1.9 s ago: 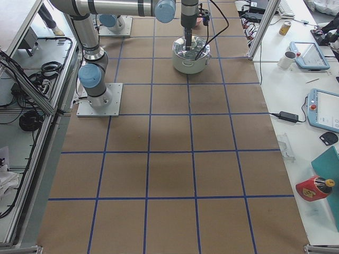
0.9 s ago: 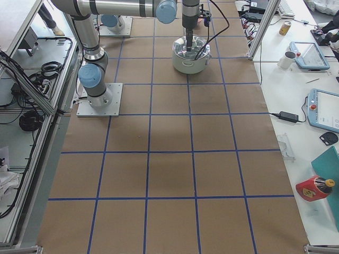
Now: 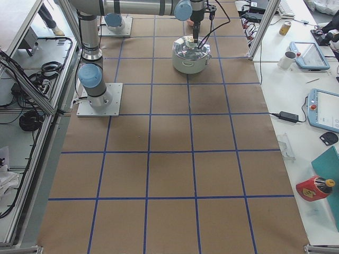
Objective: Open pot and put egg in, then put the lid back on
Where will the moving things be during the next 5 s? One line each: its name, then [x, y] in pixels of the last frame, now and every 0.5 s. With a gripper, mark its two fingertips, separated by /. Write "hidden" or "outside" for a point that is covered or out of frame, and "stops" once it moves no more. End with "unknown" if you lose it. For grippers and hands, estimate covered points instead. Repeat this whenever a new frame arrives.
glass pot lid: [191, 47] [191, 47] [191, 47] [191, 47] [192, 47] [192, 47] [196, 52] [200, 57] [203, 60] stops
robot's left gripper: outside outside/[196, 3] [192, 2]/[193, 8] [196, 5]/[193, 10] [199, 8]/[193, 12] [202, 9]/[195, 13] [199, 12]/[190, 15] [197, 15]/[189, 18] [197, 17]/[188, 20] [196, 19]/[188, 21] [196, 21]/[188, 23]
robot's right gripper: [197, 34]/[195, 43] [193, 36]/[191, 44] [192, 38]/[190, 46] [191, 40]/[190, 48] [191, 42]/[191, 47] [193, 39]/[193, 44] [196, 37]/[197, 42] [199, 46]/[201, 51] [202, 53]/[204, 59] stops

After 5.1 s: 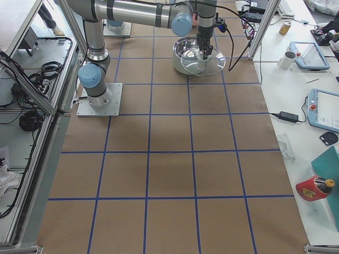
robot's left gripper: [196, 21]/[188, 23] [195, 22]/[190, 24] [196, 23]/[191, 24] [196, 22]/[192, 23] [197, 15]/[193, 17] [198, 7]/[194, 10] [199, 3]/[196, 7] [200, 3]/[198, 7] [195, 8]/[195, 12] [191, 18]/[192, 21] [192, 33]/[193, 37]

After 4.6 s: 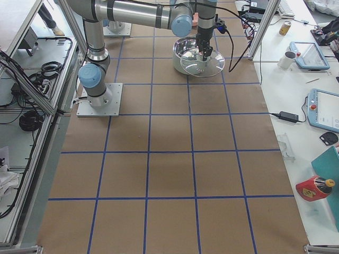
robot's left gripper: [191, 19]/[192, 23] [192, 35]/[193, 39] [193, 44]/[193, 48] [193, 49]/[193, 53] [193, 52]/[193, 56] [192, 54]/[192, 58] [192, 55]/[193, 59] [192, 56]/[192, 60] [189, 56]/[190, 61] stops

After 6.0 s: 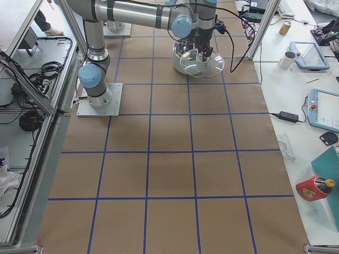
glass pot lid: [202, 63] [201, 63] [201, 63] [201, 63] [200, 59] [198, 53] [195, 47] [193, 45] [193, 46] stops
robot's left gripper: [190, 49]/[191, 55] [191, 48]/[191, 54] [192, 42]/[192, 49] [192, 34]/[192, 41] [195, 15]/[197, 22] outside/[195, 2] outside outside stops
robot's right gripper: [200, 56]/[204, 61] [200, 56]/[204, 61] [200, 56]/[204, 61] [200, 56]/[203, 61] [199, 53]/[202, 58] [196, 41]/[198, 46] [194, 38]/[196, 42] [192, 39]/[194, 44] stops

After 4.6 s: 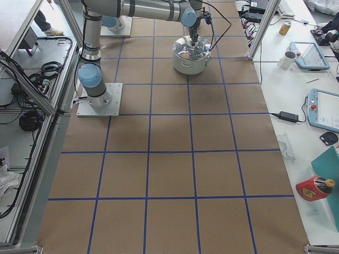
robot's right gripper: [192, 41]/[193, 46] [192, 41]/[193, 46] [191, 42]/[192, 47] [190, 43]/[192, 47] [190, 43]/[192, 47] [190, 43]/[192, 47] [190, 43]/[192, 47] [190, 37]/[194, 46] [190, 35]/[194, 43] [197, 39]/[200, 48] [194, 45]/[195, 54]

